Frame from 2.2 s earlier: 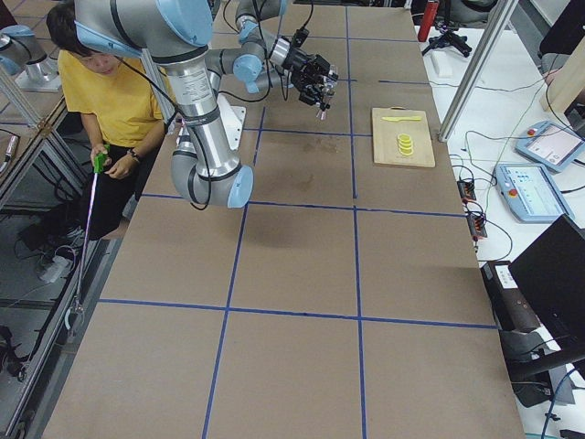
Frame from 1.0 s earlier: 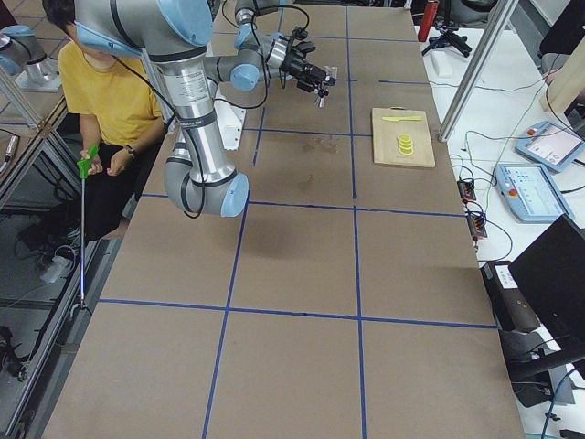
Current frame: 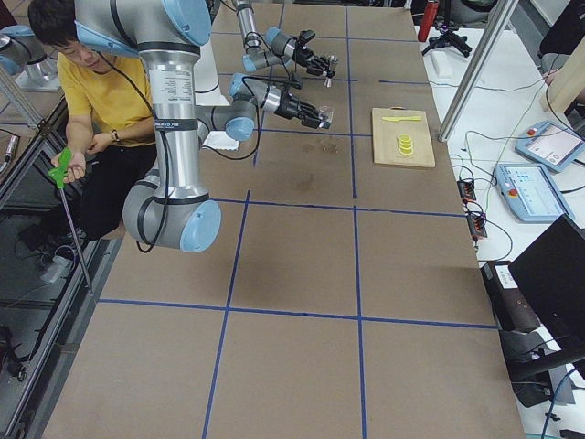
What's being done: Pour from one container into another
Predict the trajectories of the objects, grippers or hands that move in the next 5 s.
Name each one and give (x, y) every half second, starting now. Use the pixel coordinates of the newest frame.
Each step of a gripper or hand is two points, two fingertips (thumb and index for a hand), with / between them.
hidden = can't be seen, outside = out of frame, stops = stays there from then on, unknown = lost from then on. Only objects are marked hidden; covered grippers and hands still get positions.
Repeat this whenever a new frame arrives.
clear glass cup: (325, 115) (325, 125) (325, 132) (326, 132) (327, 131) (327, 130) (327, 130) (327, 128) (326, 131) (325, 136) (324, 146)
metal jigger: (330, 71) (328, 61) (327, 57) (328, 55) (327, 56) (326, 57) stops
green-handled reacher tool: (73, 225) (74, 226) (80, 218) (83, 216) (87, 216) (90, 218) (99, 220) (128, 223) (133, 224) (133, 224) (128, 224)
hand on the left: (76, 169)/(69, 180) (77, 165)/(71, 176) (81, 159)/(75, 171) (83, 158)/(78, 170) (86, 159)/(82, 171) (90, 161)/(85, 173) (98, 165)/(94, 177) (129, 175)/(123, 187) (134, 177)/(128, 188) (134, 177)/(127, 188) (128, 177)/(121, 187)
hand on the right: (90, 146)/(88, 154) (90, 146)/(88, 154) (91, 144)/(89, 153) (92, 144)/(91, 152) (94, 145)/(93, 153) (95, 147)/(96, 156) (98, 145)/(99, 153) (104, 127)/(103, 132) (105, 123)/(103, 128) (106, 123)/(103, 129) (103, 110)/(100, 113)
robot's left gripper: (333, 79)/(331, 81) (330, 66)/(328, 68) (328, 64)/(328, 65) (329, 62)/(328, 63) (328, 62)/(328, 63) (326, 64)/(326, 65) (325, 64)/(325, 66) (323, 63)/(322, 69) (318, 60)/(316, 68) (310, 57)/(307, 64) (306, 52)/(302, 57)
robot's right gripper: (328, 119)/(330, 125) (326, 131)/(328, 138) (327, 135)/(329, 143) (328, 136)/(330, 144) (329, 136)/(331, 143) (329, 135)/(331, 142) (329, 133)/(331, 141) (329, 132)/(331, 139) (328, 134)/(330, 142) (326, 139)/(328, 147) (325, 146)/(326, 154)

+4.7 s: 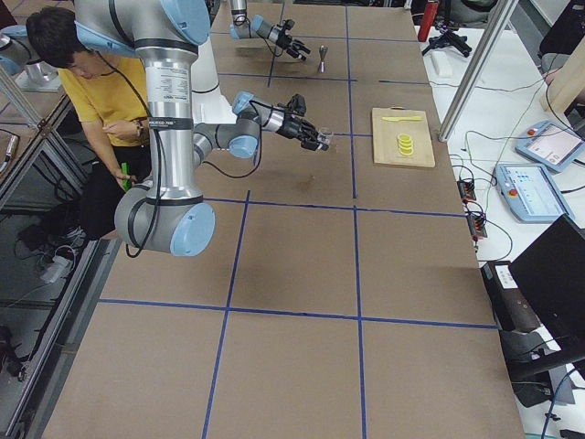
clear glass cup: (324, 137) (323, 152) (321, 166) (318, 178) (314, 185) (311, 190) (309, 193) stops
green-handled reacher tool: (133, 224) (125, 224) (117, 224) (118, 223) (119, 222) (118, 222) (118, 222) (117, 222) (117, 222) (104, 224) (85, 226)
hand on the left: (134, 177)/(127, 188) (124, 176)/(118, 187) (115, 175)/(109, 185) (117, 174)/(110, 184) (117, 174)/(111, 184) (117, 174)/(111, 184) (117, 174)/(111, 184) (117, 174)/(111, 183) (117, 174)/(111, 183) (111, 161)/(105, 172) (102, 143)/(98, 157)
hand on the right: (106, 123)/(103, 129) (101, 101)/(98, 102) (97, 80)/(93, 77) (98, 80)/(95, 76) (100, 84)/(97, 83) (102, 89)/(97, 93) (103, 95)/(98, 102) (103, 102)/(99, 108) (103, 108)/(100, 114) (101, 131)/(100, 138) (97, 161)/(98, 169)
robot's left gripper: (308, 58)/(304, 64) (306, 47)/(301, 52) (305, 42)/(299, 46) (304, 43)/(299, 46) (304, 43)/(299, 47) (304, 44)/(299, 47) (305, 44)/(299, 47) (305, 44)/(299, 47) (305, 44)/(299, 48) (307, 42)/(301, 45) (314, 33)/(307, 38)
robot's right gripper: (326, 141)/(328, 148) (324, 152)/(326, 160) (324, 171)/(325, 180) (322, 181)/(322, 190) (316, 185)/(316, 194) (313, 191)/(313, 200) (311, 196)/(311, 205) (310, 192)/(310, 206) (298, 184)/(299, 202) (288, 191)/(290, 211) (285, 205)/(288, 226)

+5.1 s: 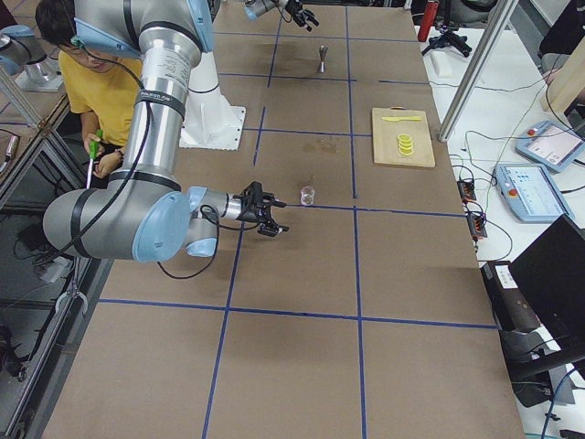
green-handled reacher tool: (81, 227) (103, 211) (124, 194) (145, 178) (148, 182) (148, 187) (123, 202) (108, 209) (103, 215) stops
hand on the left: (100, 139)/(96, 154) outside outside outside outside (111, 138)/(111, 150) (110, 140)/(105, 151) (108, 144)/(101, 155) stops
hand on the right: (96, 167)/(98, 176) (106, 166)/(109, 174) (116, 164)/(119, 173) (127, 163)/(130, 171) (126, 164)/(130, 172) (125, 165)/(129, 174) (110, 168)/(113, 177) (107, 164)/(108, 176) (106, 162)/(105, 174) (106, 160)/(104, 171) (107, 159)/(104, 168)
robot's left gripper: (316, 31)/(309, 36) (326, 29)/(320, 35) (335, 27)/(328, 33) (335, 26)/(329, 30) (334, 20)/(328, 26) (331, 13)/(327, 19) (328, 5)/(323, 11) outside outside outside/(329, 1) outside/(328, 5)
robot's right gripper: (286, 207)/(288, 229) (305, 214)/(308, 236) (335, 218)/(340, 241) (351, 233)/(357, 258) (341, 255)/(348, 285) (325, 265)/(328, 296) (315, 261)/(321, 292) stops

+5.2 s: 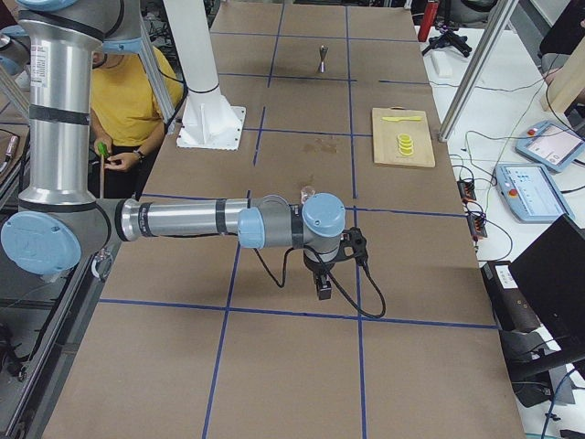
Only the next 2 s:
robot's left gripper: outside/(324, 3) outside/(307, 2) stops

